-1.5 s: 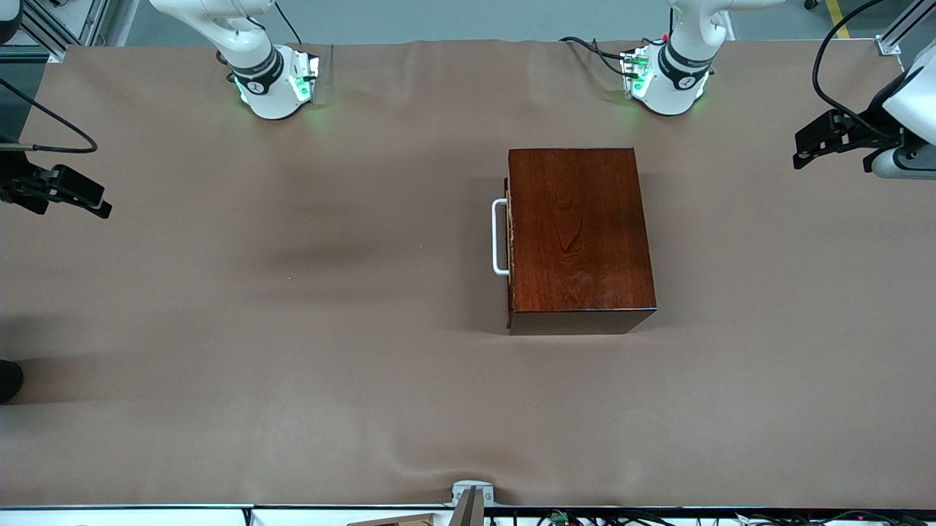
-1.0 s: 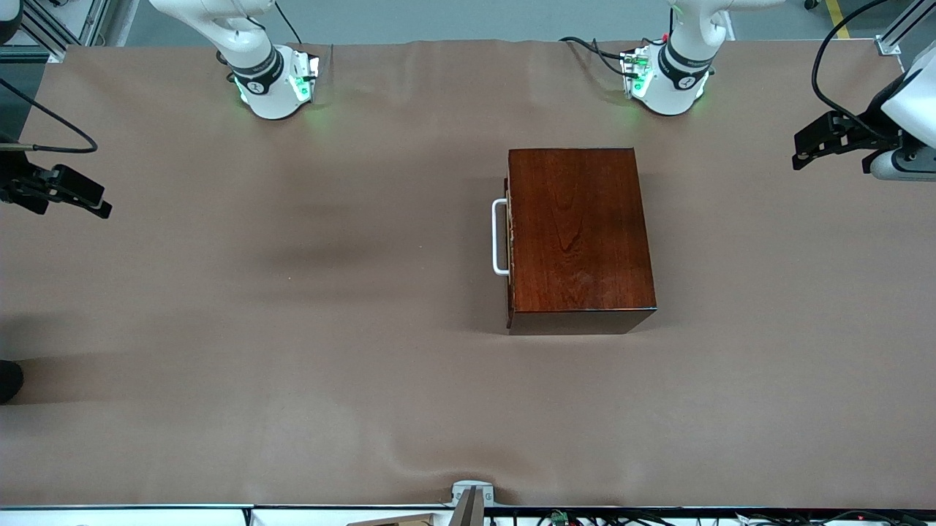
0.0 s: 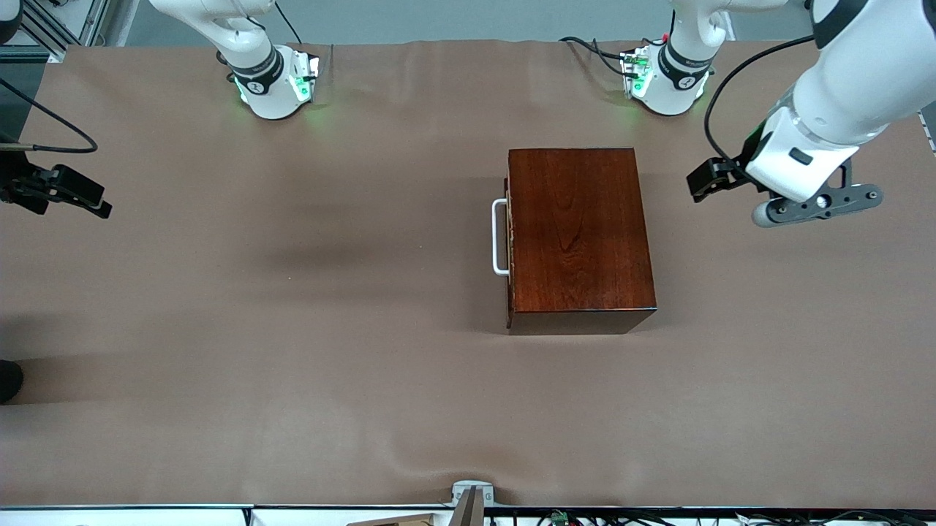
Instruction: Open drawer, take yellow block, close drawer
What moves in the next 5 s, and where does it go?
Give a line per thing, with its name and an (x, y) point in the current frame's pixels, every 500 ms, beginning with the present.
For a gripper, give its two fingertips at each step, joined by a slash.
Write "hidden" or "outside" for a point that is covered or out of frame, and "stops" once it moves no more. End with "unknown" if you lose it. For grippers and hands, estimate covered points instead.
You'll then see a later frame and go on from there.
wooden drawer with white handle: (565, 240) (565, 240) (565, 240) (565, 240) (565, 240) (565, 240) (565, 240) (565, 240) (556, 240) (545, 240) (534, 240)
robot's left gripper: (697, 198)/(755, 188) (647, 210)/(705, 205) (558, 220)/(612, 213) (465, 236)/(512, 225) (432, 245)/(476, 235) (443, 239)/(486, 232) (456, 241)/(497, 235) (457, 243)/(497, 236) (454, 247)/(494, 239) (434, 247)/(474, 239) (418, 246)/(459, 241)

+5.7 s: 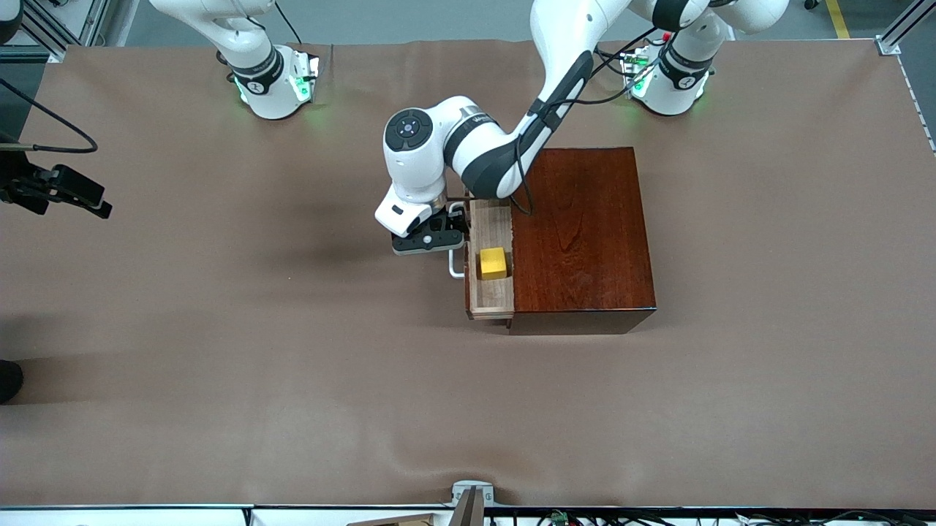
wooden drawer with white handle: (526, 240) (524, 240) (522, 240) (507, 240) stops
yellow block: (493, 263) (491, 263) (489, 263) (471, 263) stops
robot's left gripper: (410, 247)/(451, 242) (405, 246)/(446, 244) (405, 247)/(446, 246) (389, 245)/(430, 246) (380, 242)/(422, 243) (383, 241)/(428, 241) (443, 241)/(494, 232) (571, 275)/(623, 258) (722, 267)/(773, 248) (825, 240)/(878, 225) (841, 192)/(901, 187)
robot's right gripper: (48, 209)/(106, 213) (48, 209)/(106, 213) (48, 209)/(106, 213) (48, 209)/(106, 213) (48, 209)/(106, 213) (48, 209)/(106, 213) (48, 209)/(107, 213) (85, 215)/(144, 215) (205, 212)/(255, 227) (335, 202)/(368, 236) (420, 190)/(432, 233)

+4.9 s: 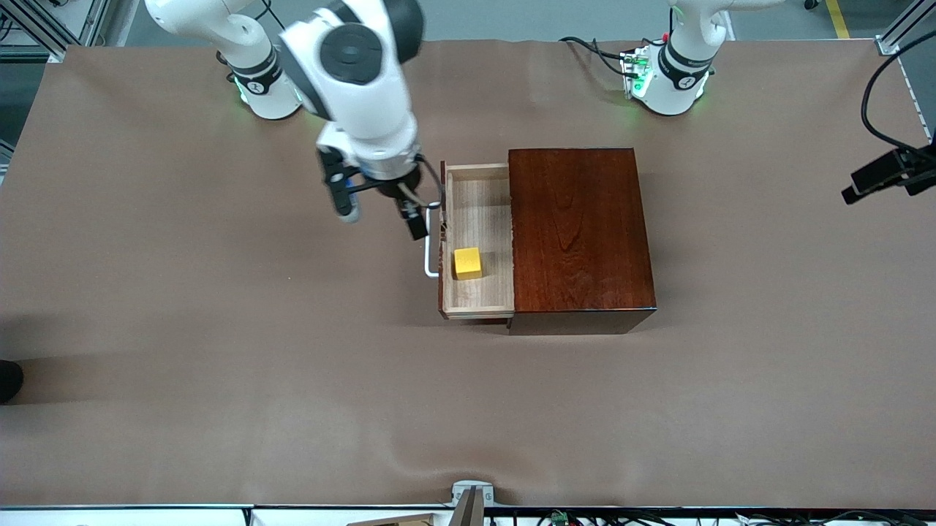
yellow block: (467, 263) (467, 263) (467, 263) (467, 263) (467, 263) (467, 263) (452, 247) (433, 226) (355, 235) (199, 265) (136, 291)
robot's left gripper: (848, 199)/(906, 192) (817, 165)/(885, 167) (812, 164)/(880, 165) (798, 174)/(863, 177) (801, 176)/(866, 179) (801, 175)/(866, 178) (801, 175)/(866, 178) (801, 175)/(867, 178) (799, 175)/(865, 178) (732, 204)/(789, 202) (621, 210)/(675, 201)
robot's right gripper: (404, 192)/(420, 234) (460, 205)/(460, 248) (473, 224)/(470, 265) (473, 232)/(471, 272) (473, 239)/(471, 278) (474, 249)/(472, 276) (475, 246)/(474, 269) (468, 213)/(470, 239) (364, 221)/(380, 246) (182, 246)/(210, 261) (111, 284)/(140, 286)

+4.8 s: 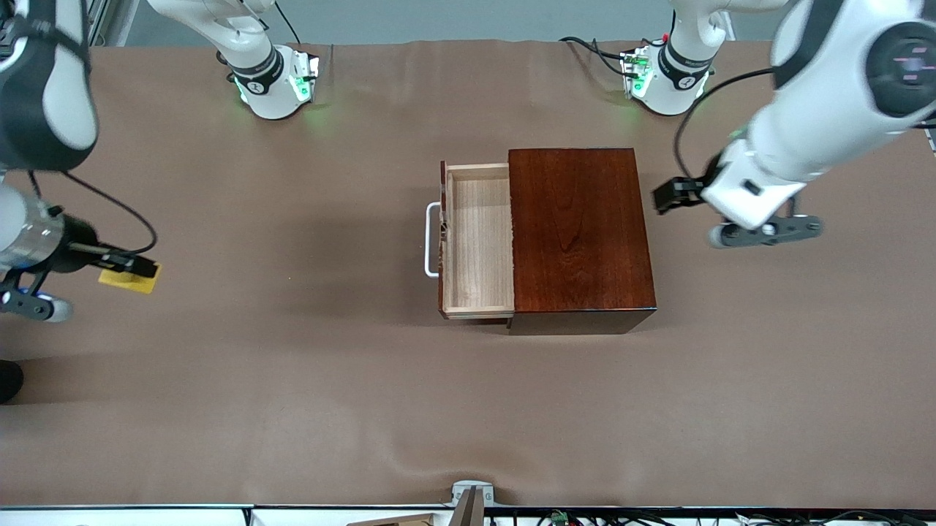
wooden drawer with white handle: (502, 240) (502, 240) (502, 240) (502, 240) (502, 240) (502, 240) (502, 240) (502, 239) (509, 238) (533, 240) (547, 240)
yellow block: (129, 278) (145, 307) (190, 312) (209, 310) stops
robot's left gripper: (662, 210)/(717, 205) (568, 215)/(619, 200) (498, 214)/(541, 190) (454, 218)/(484, 185) (436, 224)/(451, 184) (420, 253)/(426, 216) (426, 264)/(428, 227) (432, 260)/(434, 223) (438, 249)/(440, 211) (464, 252)/(463, 211) (486, 251)/(482, 210)
robot's right gripper: (125, 262)/(154, 270) (133, 298)/(159, 299) (184, 306)/(207, 307) (197, 303)/(219, 305) (185, 296)/(223, 302) (131, 289)/(175, 295) (86, 245)/(138, 248) (49, 213)/(106, 217) (50, 222)/(108, 226) (48, 226)/(106, 230) (41, 221)/(100, 226)

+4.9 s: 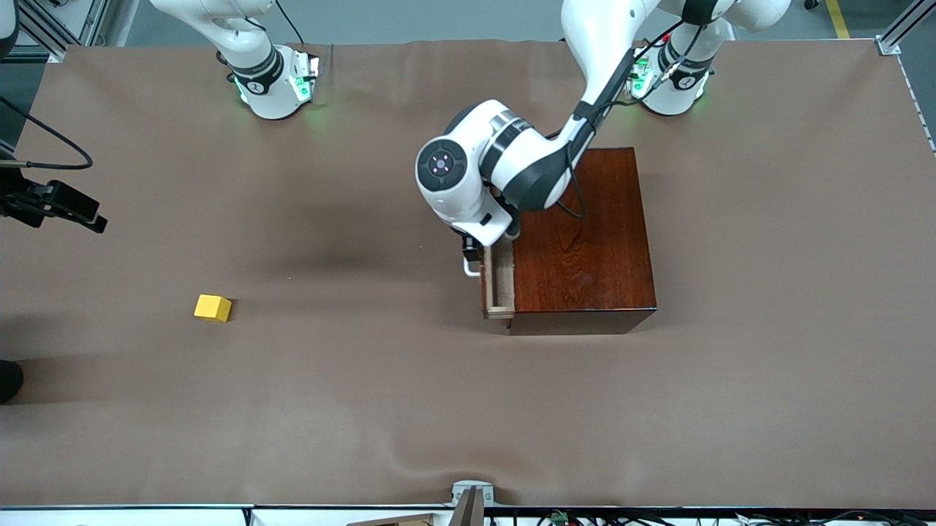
wooden drawer with white handle: (543, 240) (564, 240) stops
robot's left gripper: (477, 251)/(474, 210) (506, 251)/(500, 209) (500, 246)/(495, 203) (525, 247)/(524, 199) (632, 294)/(633, 242) (750, 282)/(757, 229) (823, 237)/(841, 191) (834, 203)/(870, 170) (796, 182)/(847, 167) (812, 172)/(872, 166) (812, 168)/(878, 168)
robot's right gripper: (43, 222)/(101, 227) (41, 219)/(99, 225) (39, 218)/(97, 224) (41, 219)/(99, 225) (42, 222)/(99, 228) (41, 222)/(98, 228) (34, 222)/(90, 228) (18, 218)/(76, 223) (45, 217)/(104, 219) stops

